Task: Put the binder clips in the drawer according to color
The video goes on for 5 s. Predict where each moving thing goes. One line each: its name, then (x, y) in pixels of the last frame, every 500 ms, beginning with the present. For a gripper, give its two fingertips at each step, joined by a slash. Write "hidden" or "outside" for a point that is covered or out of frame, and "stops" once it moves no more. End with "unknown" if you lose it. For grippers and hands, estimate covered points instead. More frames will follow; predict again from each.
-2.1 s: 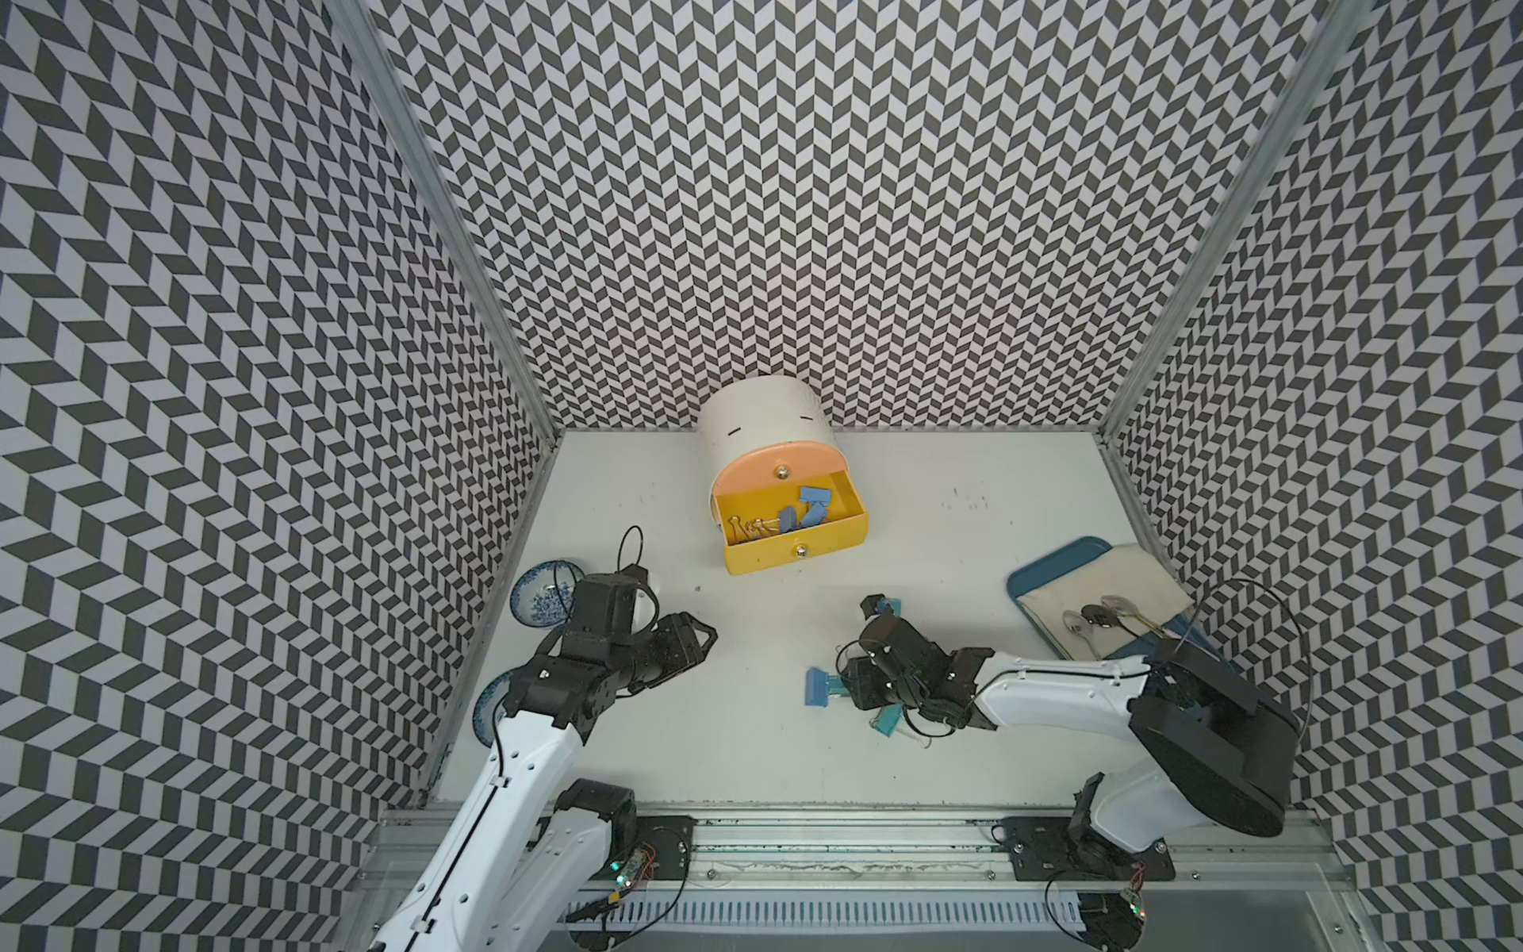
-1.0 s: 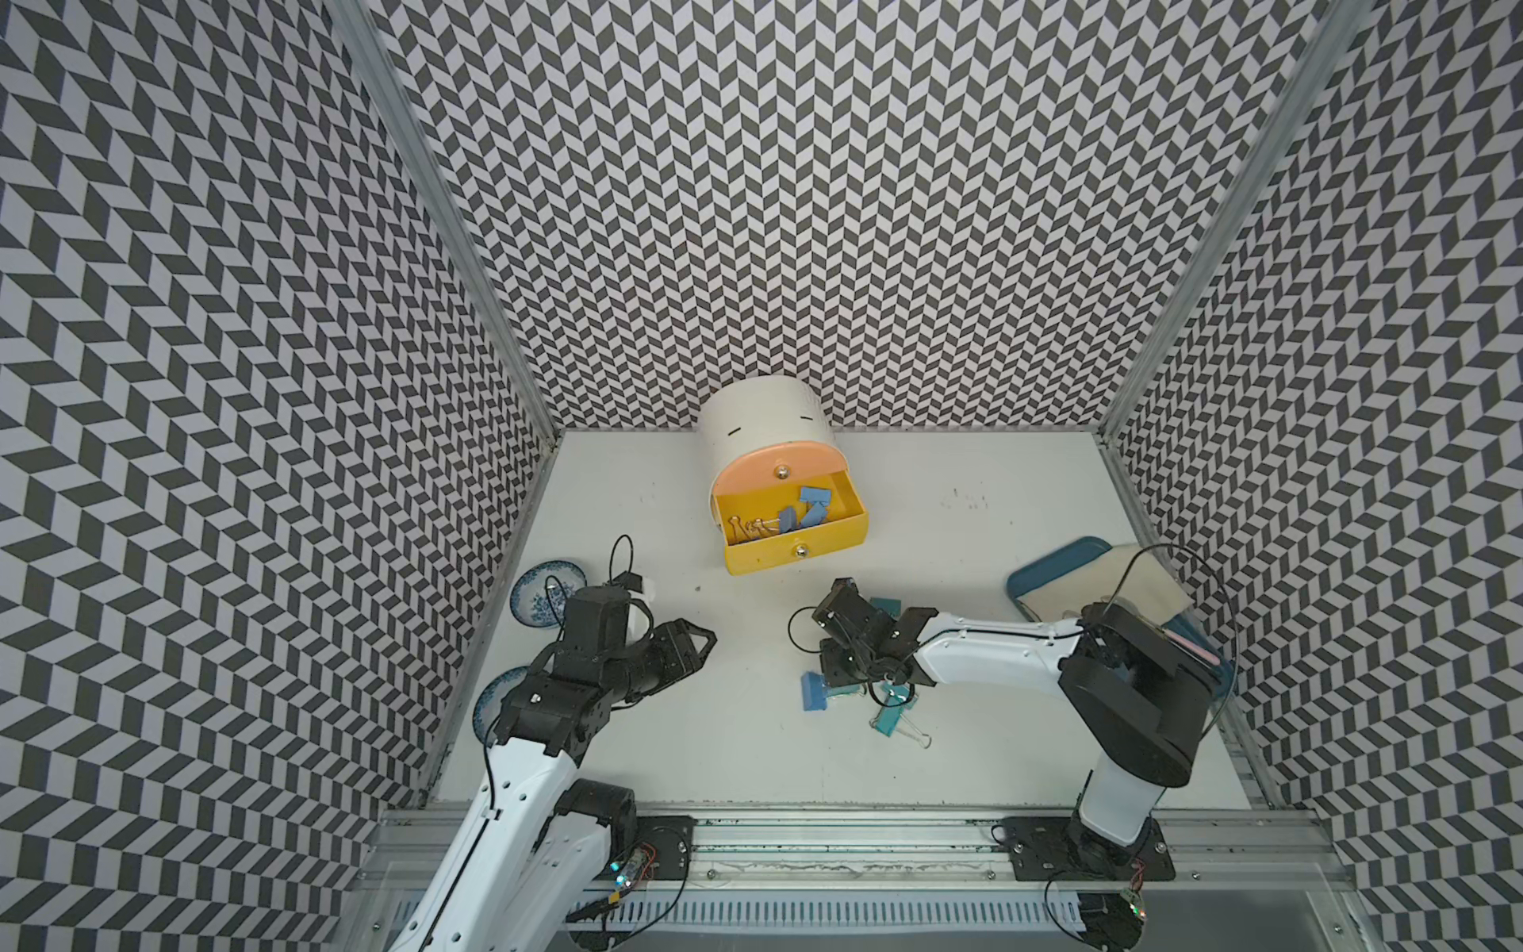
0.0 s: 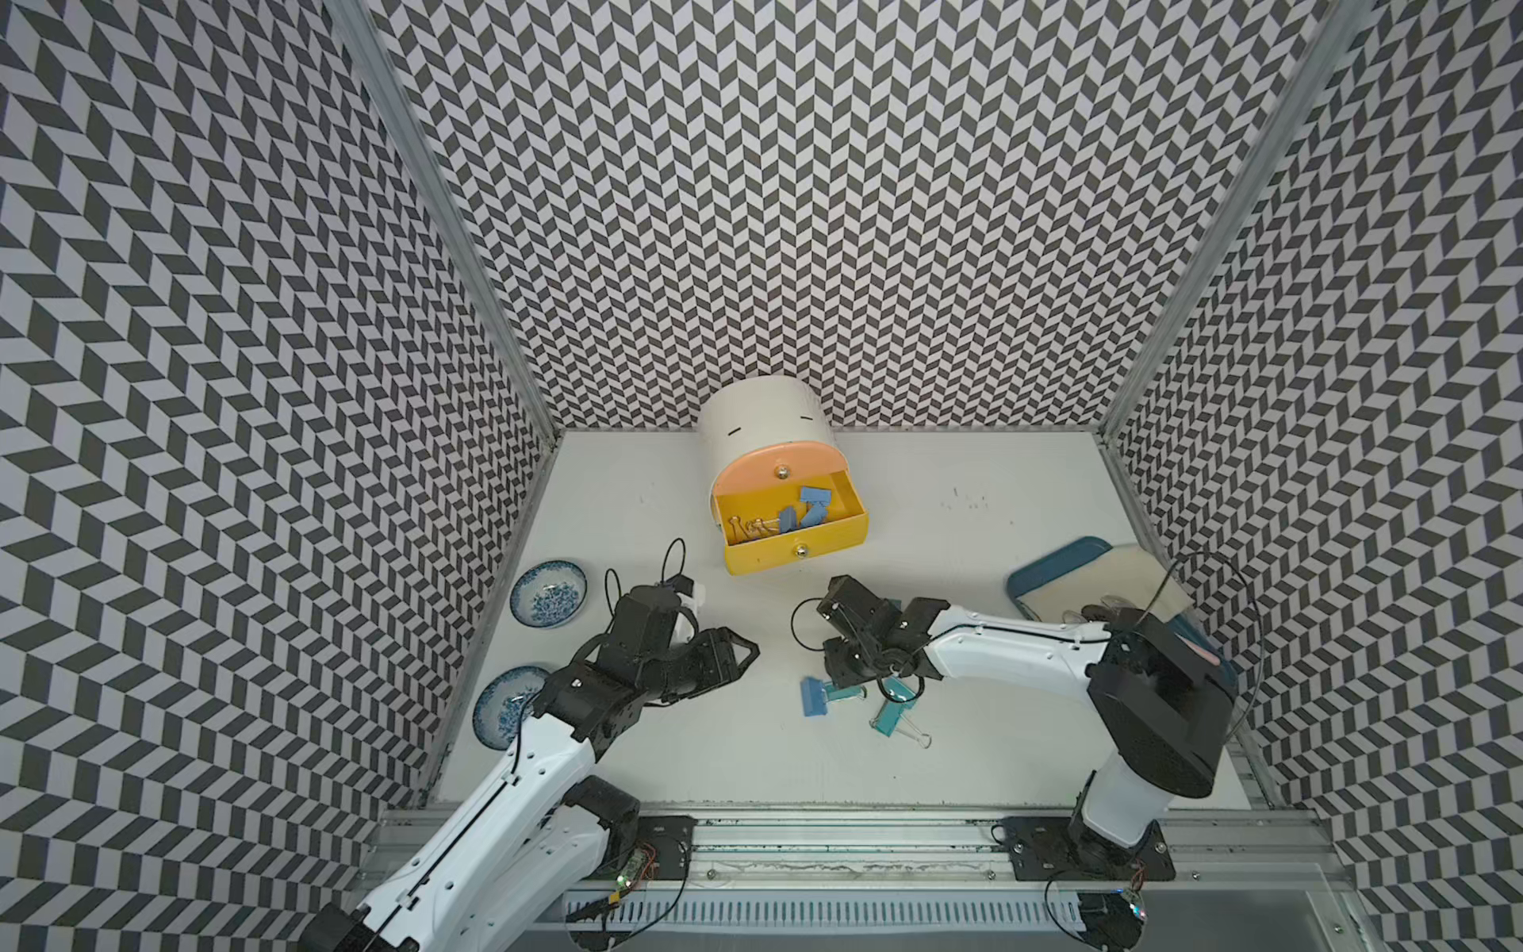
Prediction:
teal binder clip: (842, 685) (842, 688) (864, 678) (885, 664) (892, 659) hidden hidden hidden hidden hidden hidden
robot's left gripper: (732, 660)/(756, 650) (729, 665)/(754, 653) (730, 665)/(754, 653) (747, 678)/(775, 671) (744, 678)/(773, 669) (722, 671)/(750, 660) (723, 673)/(752, 661) (725, 672)/(755, 661) (726, 674)/(756, 664) (732, 671)/(763, 663) (757, 678)/(793, 674)
robot's right gripper: (827, 668)/(851, 661) (825, 674)/(840, 669) (852, 660)/(861, 657) (870, 644)/(896, 638) (850, 693)/(864, 687) (845, 733)/(856, 728) (839, 694)/(850, 690) (835, 687)/(844, 684) (842, 715)/(850, 712) (823, 673)/(830, 672) (847, 668)/(874, 662)

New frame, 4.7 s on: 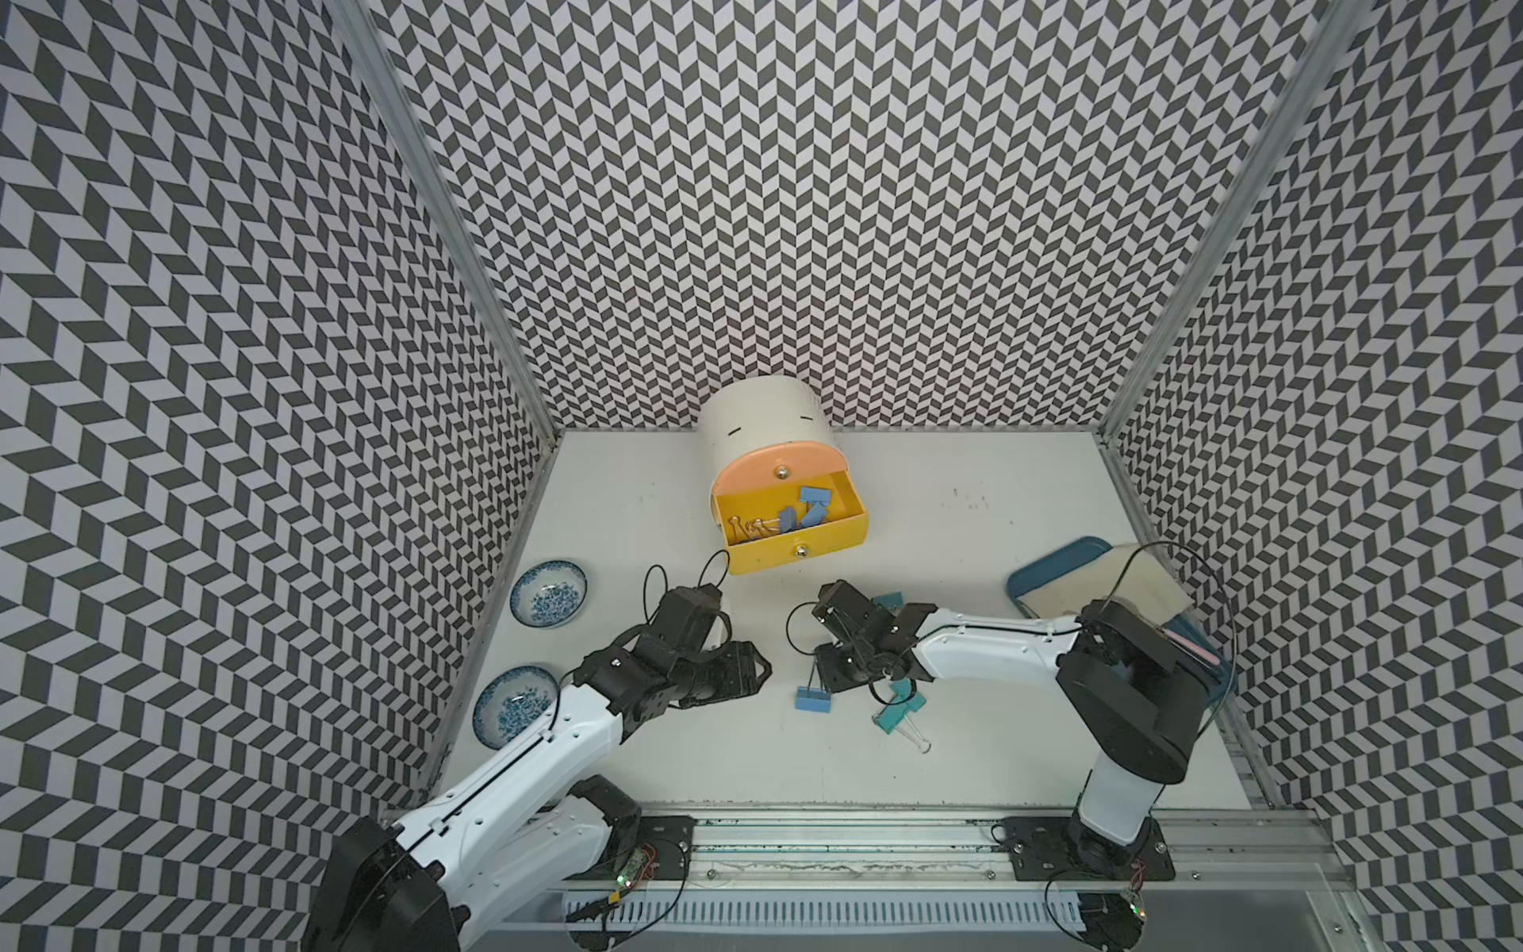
blue binder clip: (814, 695) (816, 693) hidden hidden hidden hidden hidden hidden hidden hidden (759, 519)
robot's left gripper: (738, 677)/(770, 670) (771, 682)/(810, 680) (795, 690)/(838, 697) (790, 697)/(835, 705) (798, 701)/(829, 708) (830, 612)/(865, 621) (771, 515)/(804, 524) (741, 491)/(774, 501) (742, 477)/(781, 490) (717, 465)/(753, 470) (701, 557)/(720, 550)
robot's right gripper: (823, 674)/(832, 671) (855, 655)/(888, 649) (878, 656)/(911, 649) (891, 654)/(924, 648) (895, 655)/(926, 649) (922, 624)/(953, 623) (899, 596)/(928, 596) (875, 578)/(901, 577) (848, 562)/(870, 562) (819, 559)/(830, 560) (809, 555)/(819, 556)

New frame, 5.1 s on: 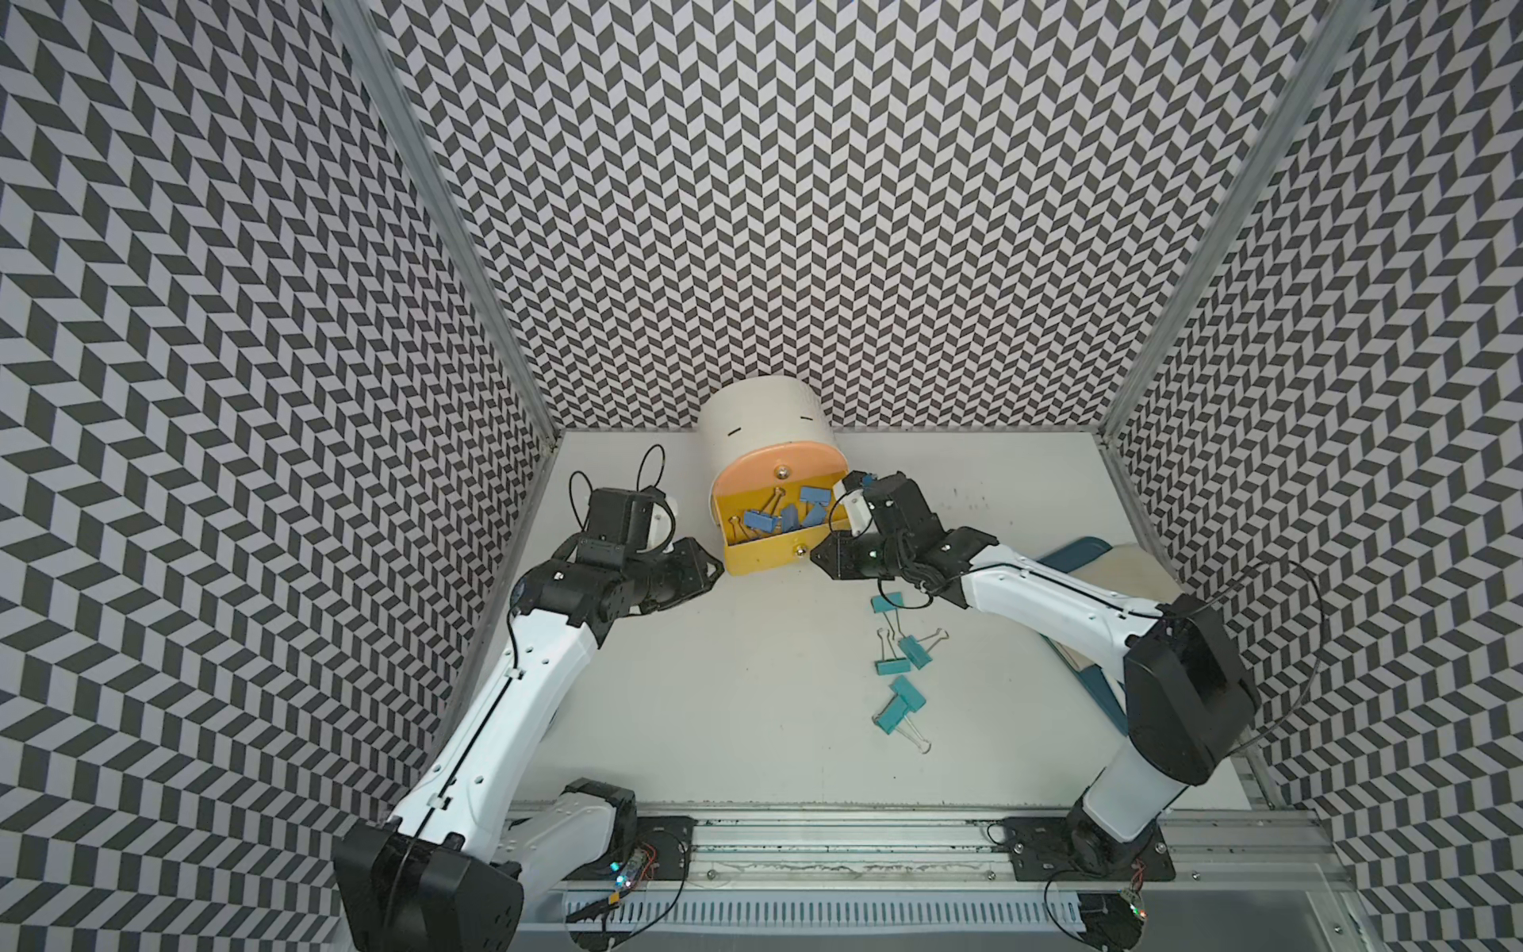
yellow drawer: (790, 524) (789, 521) (787, 517) (782, 507) (777, 498) (774, 492) stops
robot's left gripper: (708, 574)/(723, 567) (730, 578)/(741, 571) (729, 571)/(739, 564) (727, 540)/(737, 533) (725, 521)/(735, 514) (721, 522)/(732, 515) (714, 548)/(725, 541) (709, 557)/(722, 548) (702, 571)/(717, 561) (700, 581)/(715, 570) (700, 586)/(715, 576)
robot's right gripper: (809, 556)/(818, 556) (804, 548)/(813, 548) (799, 543)/(807, 543) (800, 527)/(809, 528) (801, 509)/(809, 511) (796, 486)/(802, 490) (794, 487)/(801, 492) (804, 531)/(818, 542) (779, 526)/(793, 539) (774, 524)/(786, 537) (778, 510)/(785, 522)

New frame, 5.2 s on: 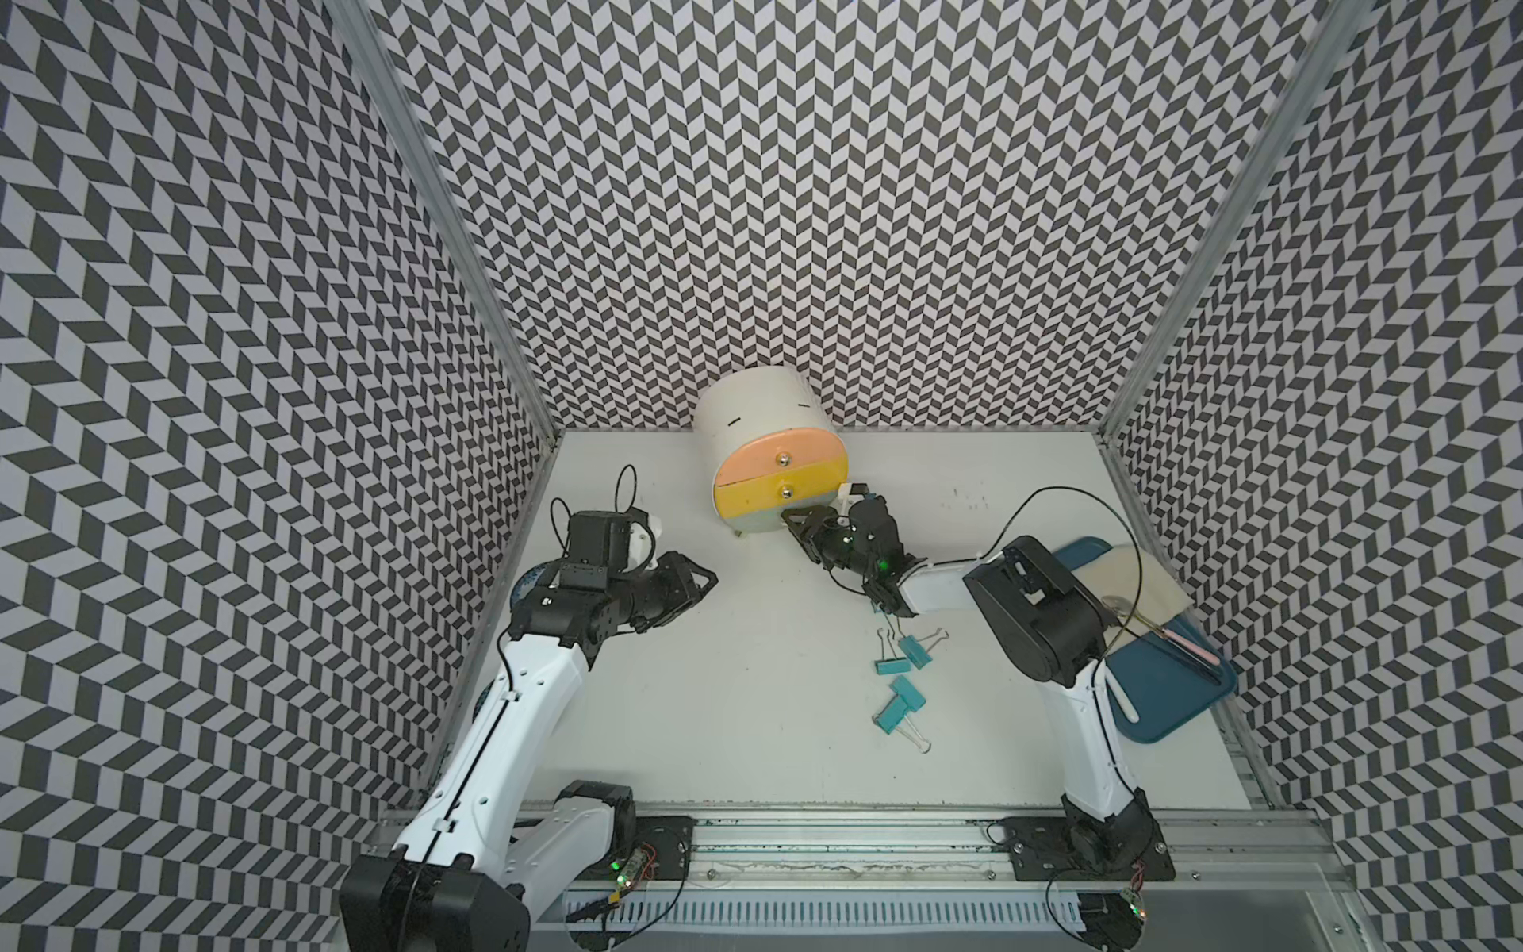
robot's right gripper: (784, 512)/(790, 524) (787, 517)/(792, 531) (781, 514)/(786, 529) (780, 510)/(783, 523) (781, 518)/(783, 526) (790, 547)/(793, 555) (792, 564)/(796, 572) (779, 572)/(792, 590) (800, 556)/(827, 567) (860, 591)/(904, 590) (868, 606)/(911, 596)

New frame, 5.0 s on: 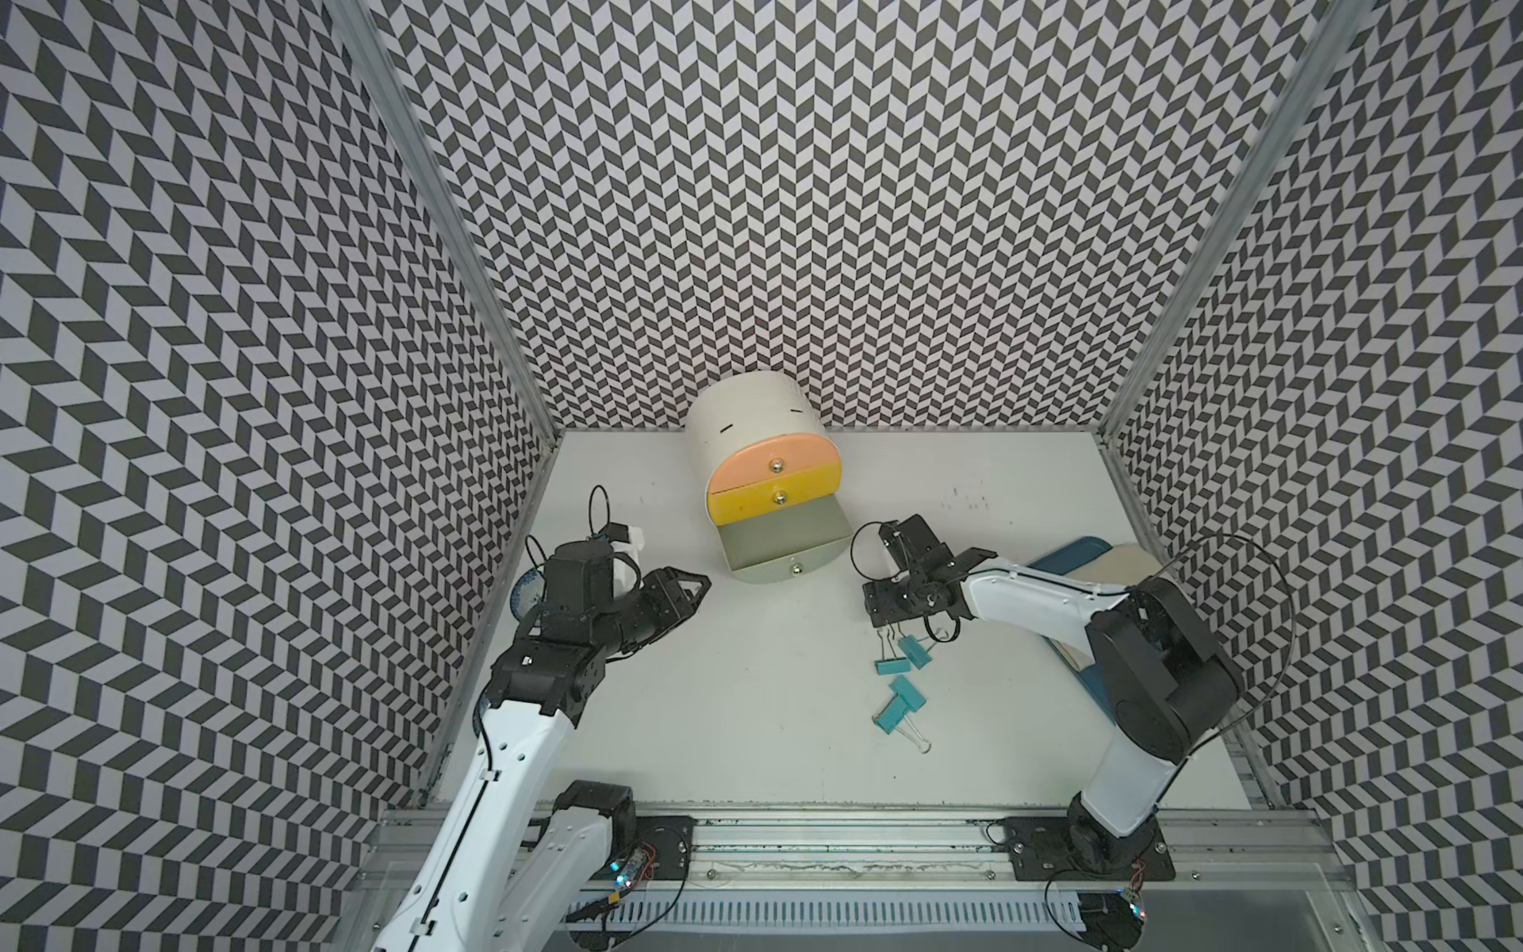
teal binder clip: hidden hidden hidden hidden (859, 512) (838, 513) (798, 523) (767, 533) stops
robot's left gripper: (692, 593)/(708, 581) (692, 593)/(709, 581) (693, 592)/(710, 580) (700, 584)/(716, 572) (725, 569)/(739, 555) stops
robot's right gripper: (868, 606)/(911, 596) (866, 601)/(903, 590) (872, 600)/(898, 591) (874, 571)/(901, 564) (844, 485)/(871, 484) (823, 485)/(846, 490) (816, 481)/(847, 489) (848, 507)/(882, 513) (866, 612)/(902, 614) (867, 664)/(906, 663) (873, 674)/(916, 671)

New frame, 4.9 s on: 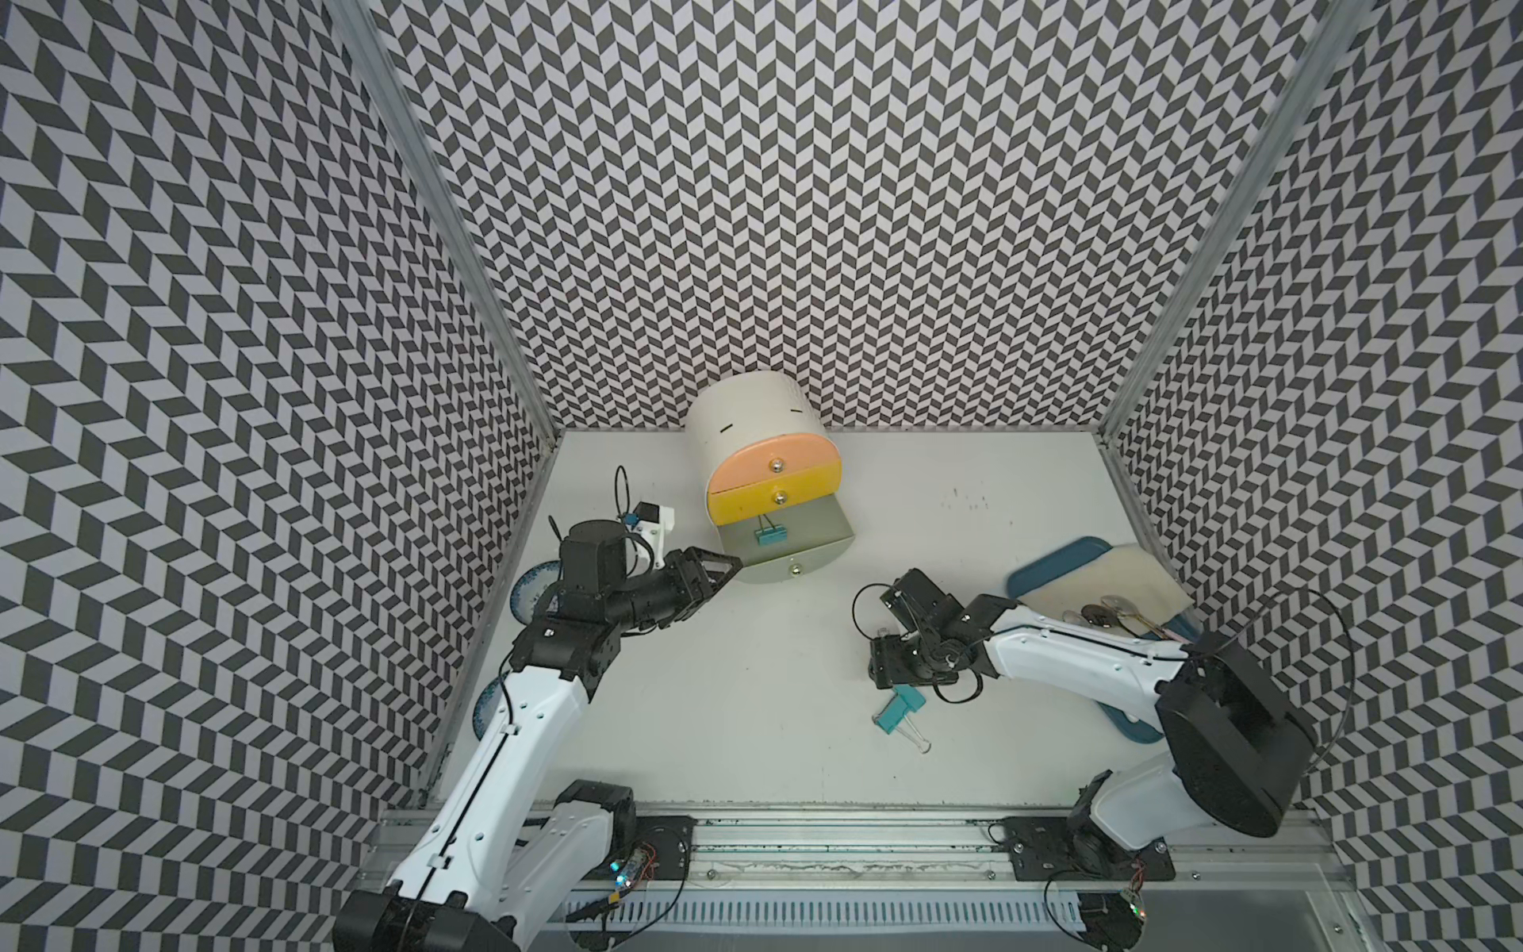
robot's right gripper: (871, 673)/(914, 671) (873, 668)/(916, 663) (876, 657)/(906, 652) (854, 551)/(884, 549) (823, 513)/(851, 512) (813, 516)/(849, 515) (846, 553)/(884, 552) (886, 618)/(928, 622) (895, 635)/(940, 640) (899, 643)/(942, 648) (904, 645)/(937, 649)

